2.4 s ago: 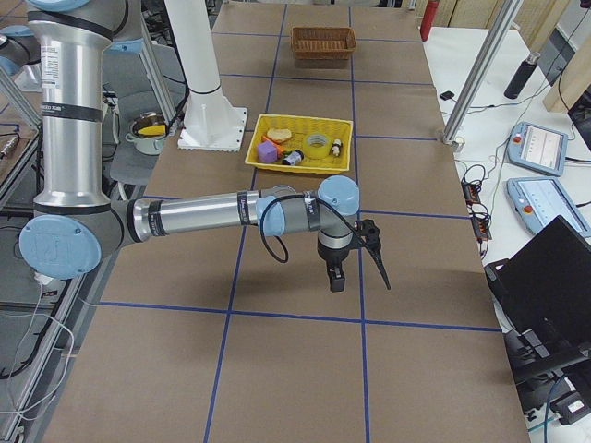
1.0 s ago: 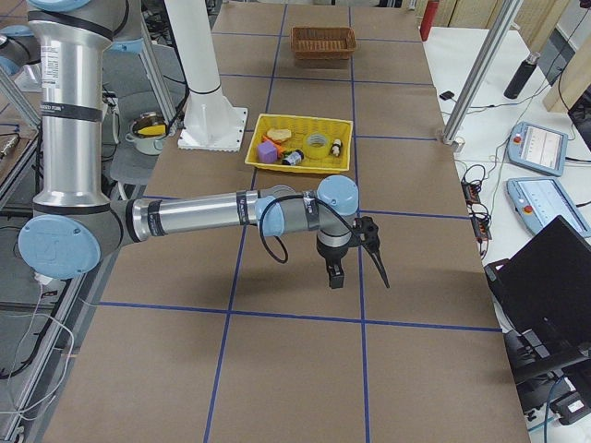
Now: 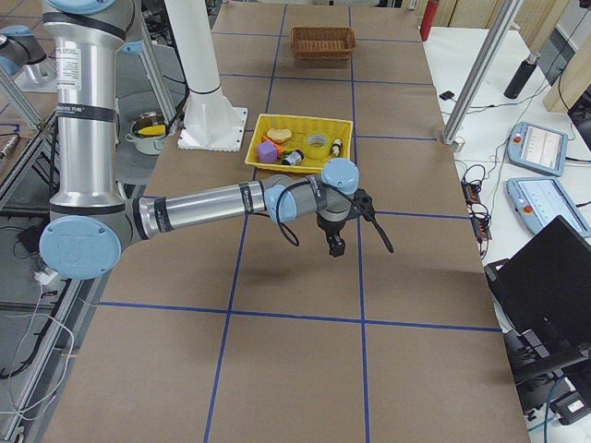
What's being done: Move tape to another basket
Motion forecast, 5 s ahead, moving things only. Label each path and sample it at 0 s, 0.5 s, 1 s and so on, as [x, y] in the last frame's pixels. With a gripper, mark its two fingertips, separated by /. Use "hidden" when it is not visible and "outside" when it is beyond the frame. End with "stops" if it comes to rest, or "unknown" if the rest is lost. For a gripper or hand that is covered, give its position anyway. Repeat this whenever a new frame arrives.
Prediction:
yellow tape roll: [317, 145] [317, 145] [317, 145] [317, 145] [317, 145] [317, 145] [317, 144] [321, 133] [326, 115] [326, 99] [323, 83]
right gripper (near arm): [335, 256]/[340, 251] [328, 221]/[333, 216] [321, 186]/[325, 182] [315, 158]/[320, 154] [317, 157]/[322, 154] [319, 159]/[324, 156] [319, 155]/[323, 152] [322, 140]/[325, 137] [325, 116]/[328, 114] [324, 98]/[327, 97] [320, 82]/[321, 86]
left gripper (far arm): outside outside outside [331, 12]/[331, 9] [330, 13]/[330, 10] [330, 13]/[330, 10] [330, 12]/[330, 10] [332, 16]/[332, 13] [334, 22]/[334, 19] [335, 30]/[335, 27] [333, 39]/[333, 36]

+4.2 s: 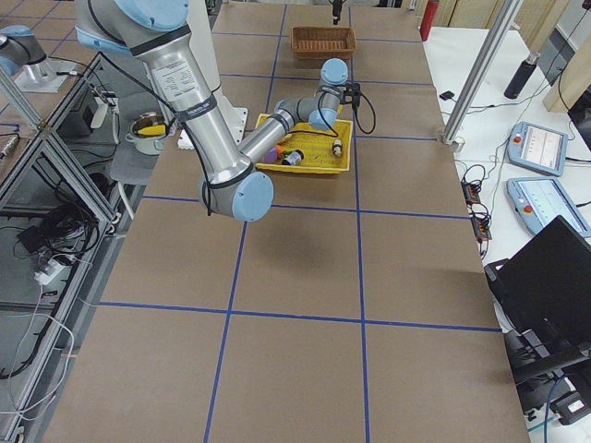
yellow tape roll: [328, 108] [325, 92] [321, 76] [318, 65] [314, 60] [309, 56] [303, 53] [300, 52] [299, 52] [298, 52] [307, 47]
right gripper (near arm): [327, 107]/[330, 104] [322, 91]/[325, 93] [318, 76]/[319, 82] [315, 65]/[315, 74] [312, 62]/[313, 71] [307, 60]/[307, 69] [301, 59]/[302, 66] [300, 57]/[299, 66] [300, 54]/[299, 66] [301, 51]/[298, 66] [307, 63]/[305, 77]
left gripper (far arm): [335, 25]/[335, 21] [334, 34]/[334, 30] [333, 42]/[333, 40] [328, 44]/[328, 45] [319, 39]/[319, 45] [314, 35]/[314, 43] [310, 32]/[309, 41] [307, 32]/[305, 40] [305, 34]/[304, 42] [303, 36]/[302, 43] [312, 32]/[311, 39]

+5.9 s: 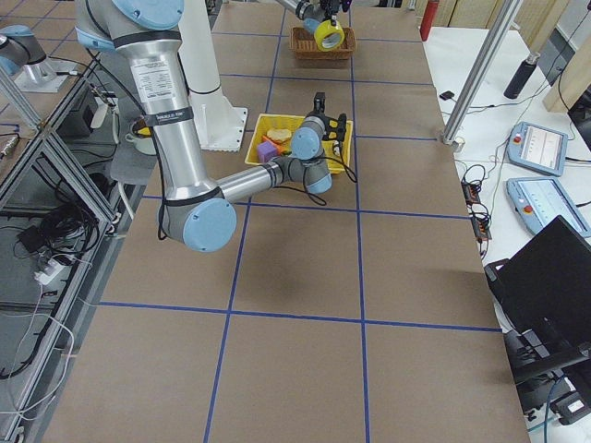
yellow tape roll: [329, 36] [336, 28] [343, 20] [343, 20] [335, 28] [327, 36] [323, 40] stops
right gripper (near arm): [320, 93]/[319, 103] [336, 151]/[335, 155] [351, 210]/[351, 206] [359, 244]/[359, 236] [358, 251]/[358, 244] [358, 259]/[357, 252] [355, 261]/[354, 254] [353, 260]/[352, 252] [353, 259]/[353, 251] [355, 267]/[355, 259] [358, 280]/[358, 273]
left gripper (far arm): [333, 22]/[332, 29] [340, 20]/[339, 23] [347, 18]/[345, 18] [348, 21]/[345, 19] [341, 31]/[339, 28] [335, 40]/[333, 38] [330, 46]/[329, 42] [330, 42]/[328, 37] [332, 32]/[327, 26] outside outside

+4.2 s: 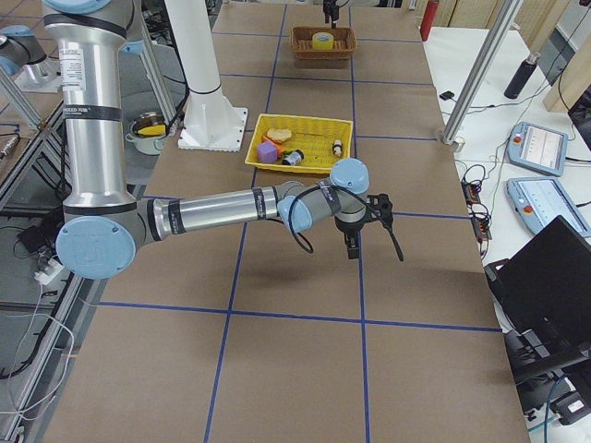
right gripper (near arm): [354, 258]/[354, 251] [356, 272]/[356, 265] [358, 282]/[358, 275] [356, 285]/[356, 278] [354, 288]/[353, 280] [353, 289]/[352, 282] [353, 287]/[353, 280] stops

